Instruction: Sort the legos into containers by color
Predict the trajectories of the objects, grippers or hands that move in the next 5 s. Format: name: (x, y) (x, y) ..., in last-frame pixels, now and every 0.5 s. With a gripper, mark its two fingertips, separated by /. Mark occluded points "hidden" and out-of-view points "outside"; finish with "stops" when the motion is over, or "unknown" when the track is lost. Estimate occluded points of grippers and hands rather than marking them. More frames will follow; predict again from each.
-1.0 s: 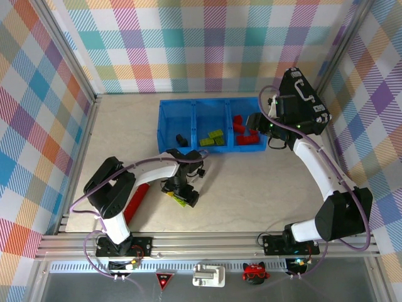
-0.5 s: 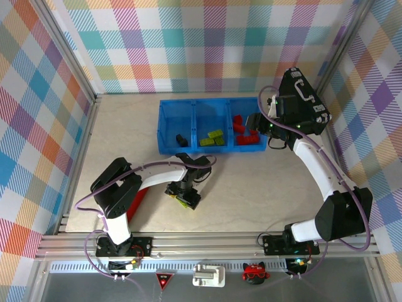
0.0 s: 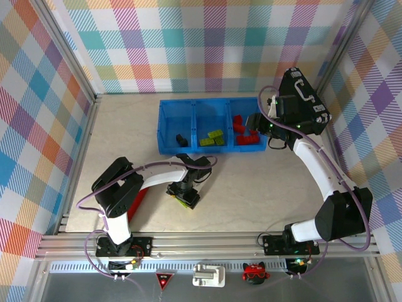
lime green lego brick: (180, 201) (180, 200) (181, 199) hidden hidden (213, 140) (213, 140) (214, 140) (214, 140) hidden hidden
robot's left gripper: (176, 197)/(189, 206) (176, 198)/(188, 206) (177, 191)/(189, 198) (187, 152)/(200, 156) (201, 133)/(213, 136) (204, 134)/(219, 137) (203, 131)/(219, 134) (193, 144)/(209, 146) (190, 159)/(206, 160) (192, 171)/(207, 173) (194, 174)/(204, 176)
robot's right gripper: (250, 122)/(261, 126) (250, 124)/(262, 127) (250, 123)/(262, 127) (252, 124)/(264, 128) (255, 130)/(268, 133) (256, 135)/(269, 139) (255, 142)/(267, 146) (252, 144)/(264, 148) stops

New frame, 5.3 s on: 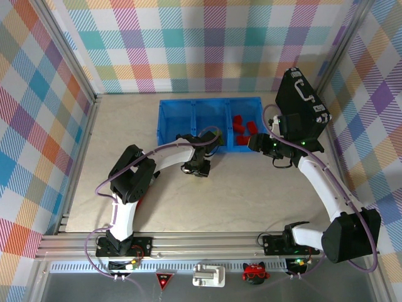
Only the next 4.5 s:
black lego brick: (200, 172) hidden hidden hidden hidden (174, 143) stops
robot's left gripper: (195, 173)/(203, 175) (193, 170)/(199, 171) (177, 146)/(184, 146) (173, 137)/(180, 137) (169, 140)/(177, 140) (169, 134)/(178, 134) (144, 124)/(158, 123) (115, 148)/(138, 142) (112, 156)/(134, 150) (123, 156)/(144, 152)
robot's right gripper: (251, 144)/(262, 148) (251, 144)/(262, 148) (251, 144)/(263, 148) (252, 144)/(264, 148) (253, 145)/(265, 149) (253, 145)/(265, 149) (253, 142)/(272, 145) (258, 144)/(281, 145) (265, 148)/(286, 148) (263, 147)/(285, 146)

